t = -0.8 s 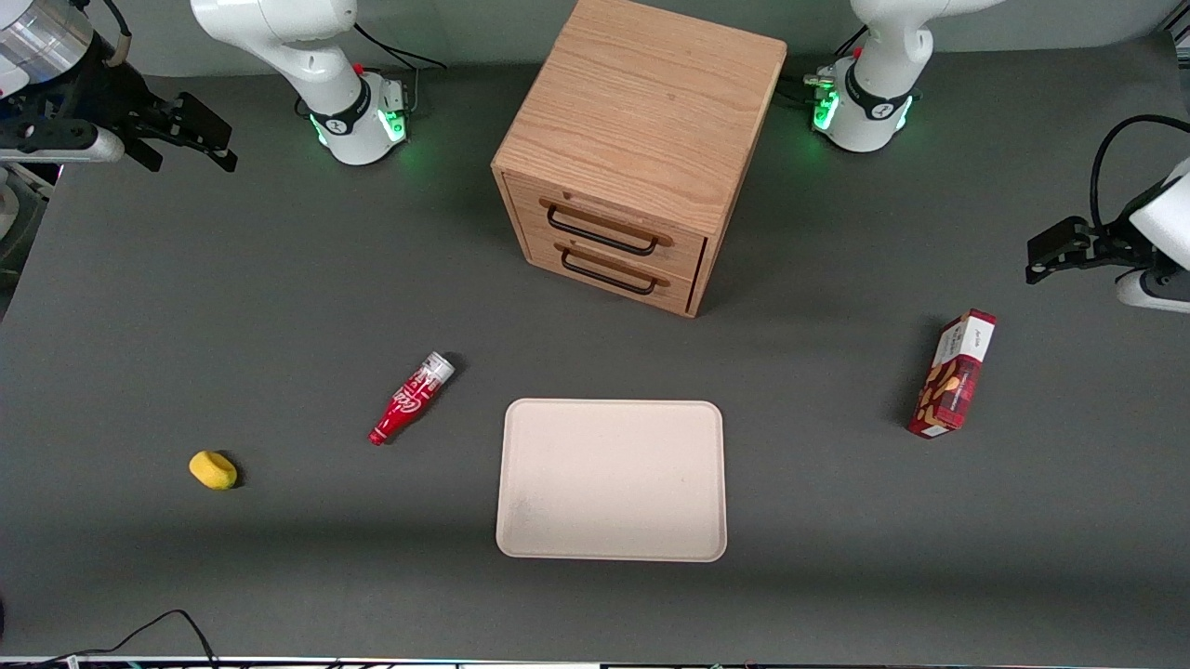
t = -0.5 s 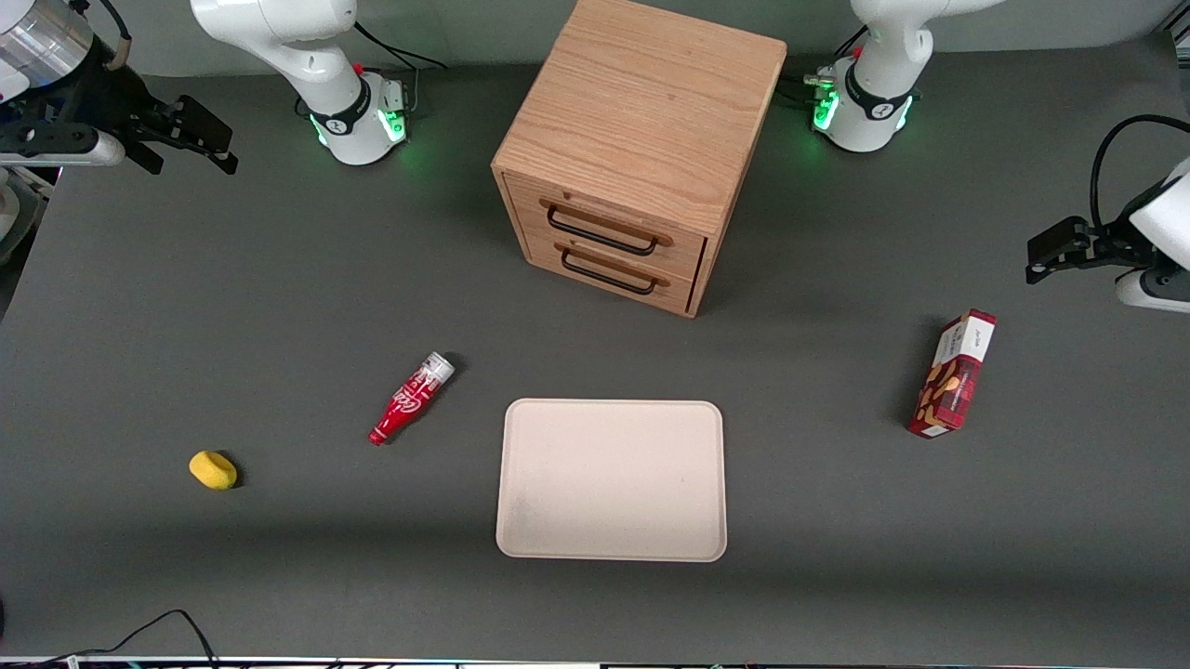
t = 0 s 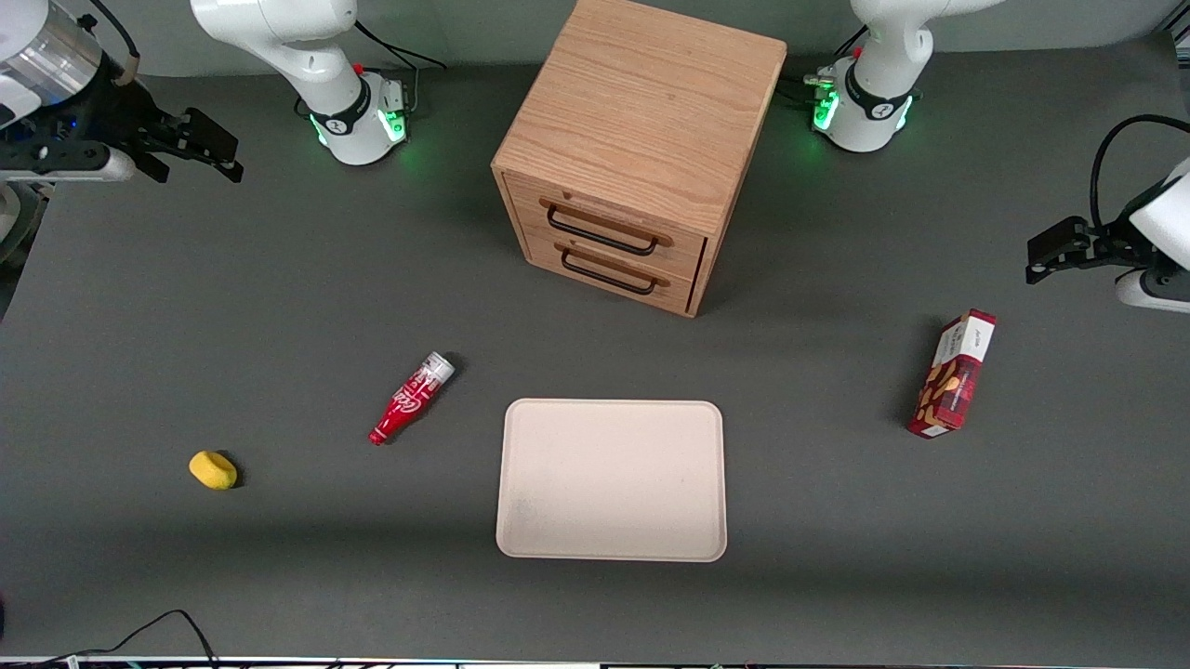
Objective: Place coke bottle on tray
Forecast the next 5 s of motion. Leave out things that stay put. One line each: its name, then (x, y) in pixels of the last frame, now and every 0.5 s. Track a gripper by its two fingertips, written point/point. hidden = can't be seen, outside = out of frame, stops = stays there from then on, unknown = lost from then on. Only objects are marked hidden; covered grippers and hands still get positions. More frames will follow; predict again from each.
red coke bottle: (413, 396) (413, 396) (413, 396) (413, 396) (413, 396) (413, 396) (414, 397) (415, 398) (416, 403) (388, 400) (440, 422)
gripper: (170, 177)/(238, 176) (187, 181)/(255, 180) (182, 194)/(252, 196) (274, 275)/(333, 298) (342, 337)/(391, 367) (384, 384)/(424, 414) (399, 390)/(436, 418) (404, 390)/(438, 415) (410, 399)/(432, 414) (377, 403)/(404, 415) (403, 403)/(437, 407)

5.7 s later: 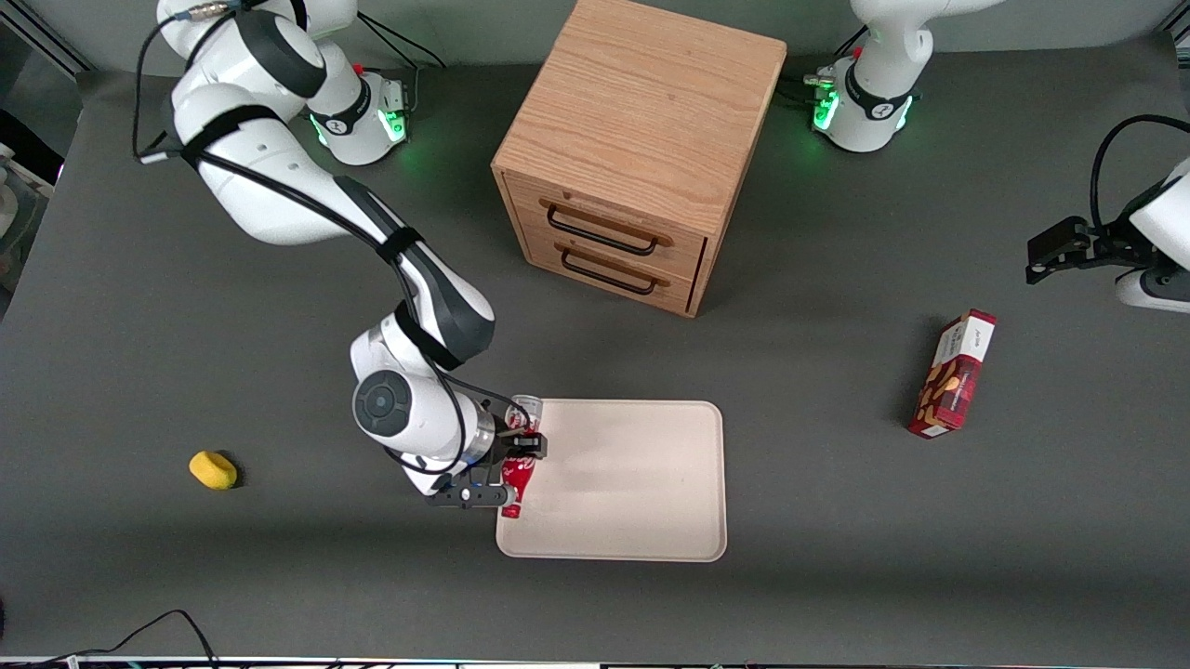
gripper: (510, 454)/(539, 453) (519, 461)/(547, 461) (516, 466)/(544, 465) (505, 469)/(550, 467) (504, 469)/(551, 467) (504, 470)/(551, 468) (504, 475)/(552, 472) (449, 464)/(507, 462) (270, 339)/(341, 348) (185, 198)/(253, 215) (188, 177)/(250, 191)

